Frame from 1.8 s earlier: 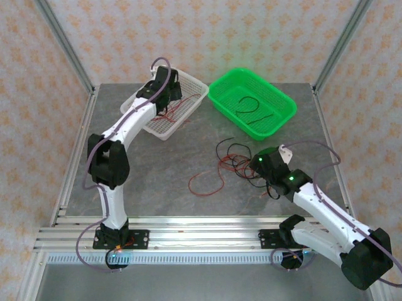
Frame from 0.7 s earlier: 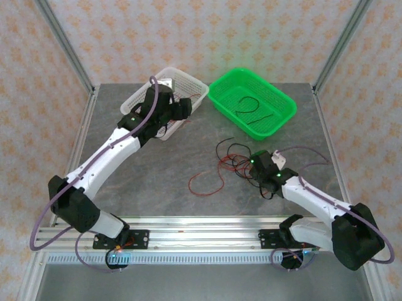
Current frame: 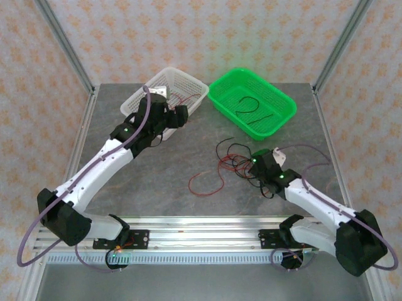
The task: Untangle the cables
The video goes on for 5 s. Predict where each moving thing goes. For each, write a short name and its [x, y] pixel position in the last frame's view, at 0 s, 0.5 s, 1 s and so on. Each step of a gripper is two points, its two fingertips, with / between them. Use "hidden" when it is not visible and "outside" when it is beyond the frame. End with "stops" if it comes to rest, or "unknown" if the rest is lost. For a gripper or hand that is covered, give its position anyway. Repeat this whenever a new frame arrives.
black cable: [243, 164] [239, 157] [232, 144] [227, 133] [226, 126] [226, 112] [236, 89] [256, 77] [265, 86] [254, 102] [249, 108]
black cable: [242, 166] [237, 164] [230, 167] [225, 170] stops
red cable: [217, 176] [216, 177] [214, 180] [212, 183] stops
robot's left gripper: [163, 110]/[182, 109] [172, 125]/[191, 126] [192, 140]/[209, 147] [206, 142]/[224, 152] [201, 136]/[218, 141] [186, 137]/[203, 138] [180, 144]/[197, 145] [172, 139]/[189, 140] [161, 142]/[178, 142] [158, 145]/[175, 145] [158, 146]/[175, 145]
robot's right gripper: [260, 168]/[260, 168] [246, 152]/[246, 152] [235, 134]/[235, 134] [235, 122]/[236, 122] [241, 112]/[241, 112] [248, 98]/[248, 98] [255, 64]/[255, 64] [280, 49]/[280, 49] [270, 74]/[270, 74] [258, 103]/[258, 103] [259, 108]/[266, 112]

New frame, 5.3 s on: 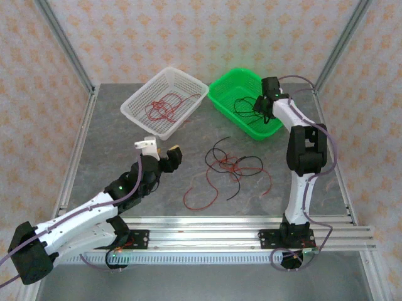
black cable: [224, 171] [224, 171] [224, 171] [225, 171] [225, 172] [225, 172] [228, 160] [231, 147] [234, 131] [238, 104] [247, 92]
robot's left gripper: [159, 147]/[176, 146] [164, 156]/[181, 155] [181, 162]/[196, 162] [198, 158]/[211, 160] [202, 156]/[210, 158] [207, 156]/[209, 157] [207, 147]/[207, 147] [224, 128]/[224, 128] [230, 109]/[230, 109] [233, 84]/[233, 84] [238, 76]/[238, 76]
robot's right gripper: [259, 108]/[268, 112] [266, 104]/[277, 107] [274, 122]/[287, 126] [273, 141]/[284, 145] [272, 143]/[282, 146] [272, 142]/[282, 146] [271, 142]/[281, 146] [271, 141]/[280, 145] [269, 140]/[279, 145] [268, 141]/[278, 146] [265, 147]/[273, 152]

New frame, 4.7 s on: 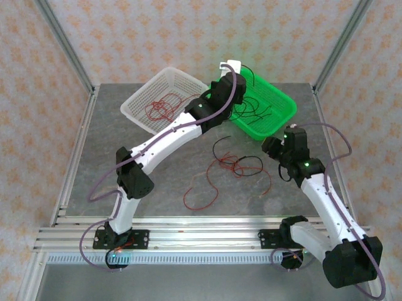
black cable: [240, 93] [252, 92] [256, 102] [257, 106] [258, 109] stops
red cable: [246, 171] [246, 171] [246, 171] [246, 171] [246, 171] [246, 171] [246, 171] [246, 171] [244, 167] [240, 162] [235, 149]
robot's left gripper: [229, 79]/[229, 79] [242, 77]/[242, 77] [245, 90]/[245, 90] [244, 91]/[250, 93] [242, 94]/[253, 97] [226, 82]/[243, 85] [206, 102]/[223, 105] [198, 109]/[216, 112] [198, 110]/[216, 112] [191, 113]/[209, 115] [185, 121]/[203, 123]
robot's right gripper: [267, 143]/[276, 148] [264, 149]/[273, 154] [264, 151]/[272, 155] [264, 152]/[272, 157] [263, 154]/[272, 159] [267, 161]/[276, 167] [266, 171]/[276, 178] [267, 180]/[274, 185] [269, 180]/[269, 180] [258, 165]/[259, 165] [245, 150]/[245, 150]

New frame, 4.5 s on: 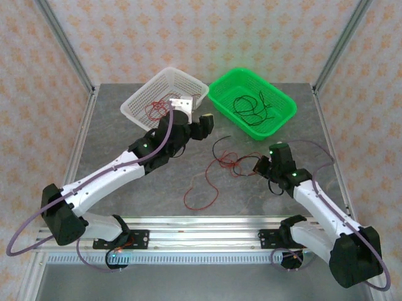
black cable: [236, 159] [234, 157] [231, 155] [229, 154] [227, 154] [226, 154] [226, 154] [226, 153] [225, 150] stops
red cable: [240, 162] [235, 149] [229, 136] [225, 126] [224, 127] [223, 127] [222, 127] [221, 126] [222, 124] [222, 120] [225, 114]
robot's left gripper: [191, 113]/[209, 115] [185, 121]/[203, 123] [195, 136]/[210, 138] [204, 135]/[219, 140] [198, 124]/[212, 127] [206, 125]/[217, 129] [202, 126]/[211, 128] [203, 133]/[209, 134] [205, 136]/[205, 136] [200, 145]/[202, 145] [185, 140]/[194, 141]
robot's right gripper: [258, 165]/[258, 165] [245, 150]/[245, 150] [236, 124]/[237, 124] [234, 117]/[234, 117] [233, 118]/[233, 118] [229, 121]/[230, 121] [230, 121]/[230, 121] [230, 121]/[230, 121] [233, 117]/[233, 117] [241, 100]/[241, 100] [242, 91]/[243, 91]

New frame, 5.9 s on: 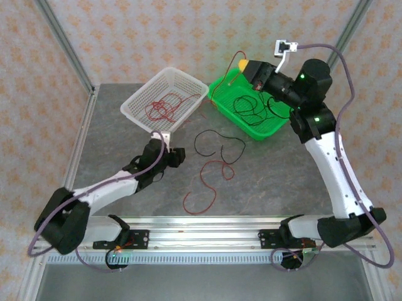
red cable: [222, 83] [203, 71] [171, 80] [165, 94] [158, 108] [159, 112] stops
robot's left gripper: [172, 149]/[182, 149] [155, 135]/[173, 135] [146, 134]/[166, 133] [142, 137]/[162, 137] [140, 139]/[160, 138] [138, 139]/[157, 137] [133, 141]/[153, 139] [140, 145]/[156, 142] [159, 162]/[173, 160] [182, 175]/[193, 176] [198, 172]/[206, 174]
robot's right gripper: [240, 63]/[240, 63] [210, 43]/[210, 43] [184, 52]/[184, 52] [172, 87]/[172, 87] [165, 105]/[165, 105] [175, 107]/[178, 105] [175, 103]/[189, 97] [174, 86]/[193, 81] [204, 106]/[225, 103] [230, 123]/[250, 123] [238, 129]/[258, 130]

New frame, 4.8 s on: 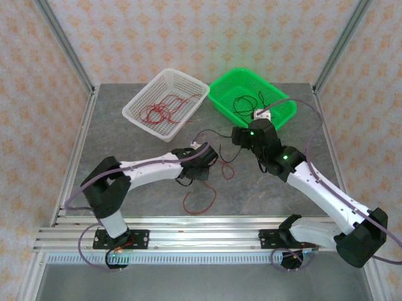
red cable: [209, 186] [208, 186] [207, 186] [207, 184] [210, 175] [213, 167] [216, 158] [218, 154] [218, 153] [215, 159] [211, 167]
robot's left gripper: [194, 170]/[203, 172] [199, 172]/[206, 174] [203, 173]/[203, 173] [203, 169]/[203, 169] [208, 154]/[208, 154] [207, 147]/[207, 147] [211, 140]/[211, 140] [213, 135]/[213, 135] [216, 134]/[216, 134] [217, 129]/[217, 129] [217, 123]/[217, 123]
robot's right gripper: [238, 129]/[257, 130] [239, 131]/[258, 132] [239, 133]/[258, 133] [239, 133]/[258, 133] [244, 131]/[262, 133] [237, 146]/[250, 152] [231, 142]/[238, 152] [229, 139]/[234, 148] [225, 136]/[228, 142] [222, 140]/[225, 144] [222, 144]/[226, 147]

